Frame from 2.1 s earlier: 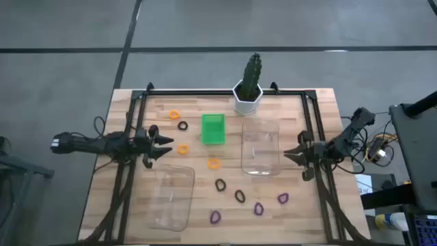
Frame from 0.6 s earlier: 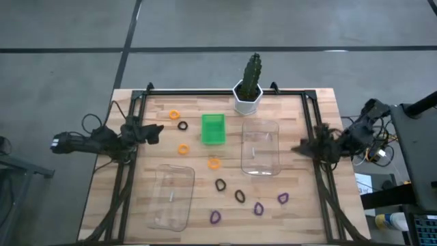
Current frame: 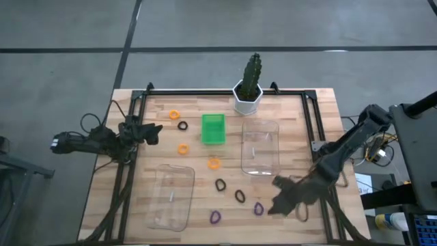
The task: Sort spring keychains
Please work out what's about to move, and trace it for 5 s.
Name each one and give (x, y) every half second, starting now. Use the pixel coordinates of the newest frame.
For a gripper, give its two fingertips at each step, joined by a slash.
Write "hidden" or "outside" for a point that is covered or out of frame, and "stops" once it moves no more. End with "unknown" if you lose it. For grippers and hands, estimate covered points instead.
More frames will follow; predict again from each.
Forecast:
robot's right gripper: (268, 215)/(269, 215) (286, 210)/(288, 208) (283, 213)/(287, 206) (280, 207)/(283, 200) (279, 207)/(281, 200) (280, 205)/(282, 199) (280, 209)/(281, 209) (267, 218)/(267, 218) (254, 167)/(254, 167) (258, 149)/(258, 149) (255, 149)/(255, 148)

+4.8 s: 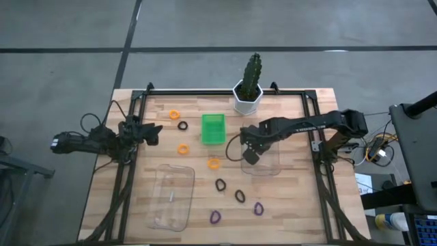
robot's right gripper: (256, 149)/(256, 149) (257, 151)/(260, 148) (247, 164)/(249, 159) (259, 205)/(258, 200) (260, 226)/(259, 223) (258, 227)/(258, 223) (259, 220)/(260, 213) (259, 217)/(259, 211) (260, 219)/(260, 215) (257, 223)/(257, 223) (262, 192)/(262, 192)

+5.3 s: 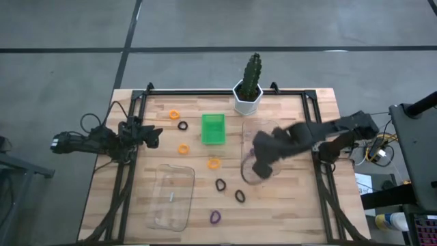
robot's left gripper: (163, 131)/(157, 128) (163, 131)/(157, 128) (163, 130)/(156, 127) (163, 130)/(156, 127) (163, 130)/(156, 128) (164, 131)/(157, 130) (171, 135)/(170, 136) (178, 140)/(178, 143) stops
robot's right gripper: (259, 156)/(259, 156) (260, 147)/(260, 147) (260, 152)/(260, 152) (256, 153)/(259, 149) (242, 160)/(244, 156) (234, 179)/(236, 176) (239, 195)/(240, 192) (243, 210)/(244, 205) (244, 215)/(243, 208) (241, 206)/(239, 200) (242, 205)/(241, 200)

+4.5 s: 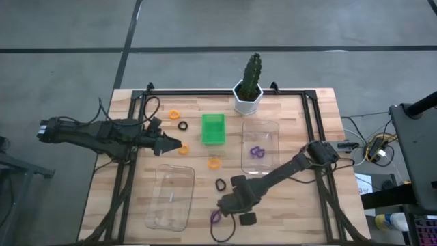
robot's right gripper: (241, 206)/(239, 200) (242, 205)/(241, 200) (243, 204)/(242, 200) (240, 202)/(240, 201) (221, 192)/(221, 191) (214, 145)/(214, 145) (214, 126)/(214, 125) (215, 131)/(216, 131) (211, 131)/(212, 130) (208, 135)/(210, 131) (207, 158)/(208, 154)

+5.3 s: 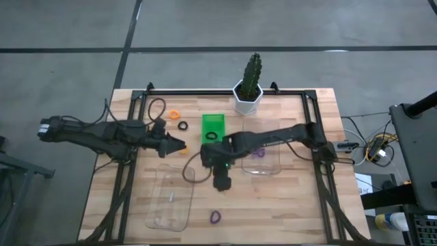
robot's left gripper: (184, 142)/(185, 145) (198, 151)/(200, 156) (202, 154)/(204, 160) (193, 147)/(195, 153) (182, 139)/(182, 144) (180, 139)/(180, 143) stops
robot's right gripper: (214, 174)/(214, 171) (227, 189)/(227, 187) (225, 191)/(225, 188) (222, 193)/(221, 186) (224, 193)/(223, 186) (224, 191)/(222, 186) (224, 191)/(222, 187) (221, 190)/(221, 190) (208, 172)/(208, 172) (205, 137)/(205, 137) (210, 135)/(210, 135)

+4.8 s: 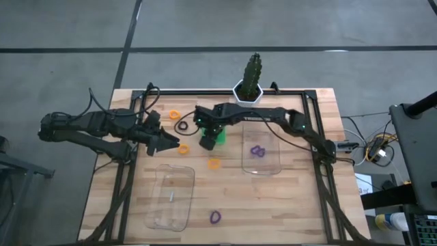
robot's left gripper: (178, 139)/(178, 143) (178, 139)/(177, 143) (178, 139)/(178, 143) (178, 142)/(178, 147) (176, 132)/(180, 135) (178, 122)/(184, 124) (180, 121)/(186, 122) (176, 124)/(183, 125) (176, 127)/(183, 127) (176, 124)/(183, 124) (177, 126)/(179, 125)
robot's right gripper: (208, 134)/(208, 134) (210, 134)/(211, 133) (208, 134)/(211, 129) (204, 139)/(206, 133) (203, 149)/(205, 144) (206, 143)/(208, 139) (211, 134)/(213, 131) stops

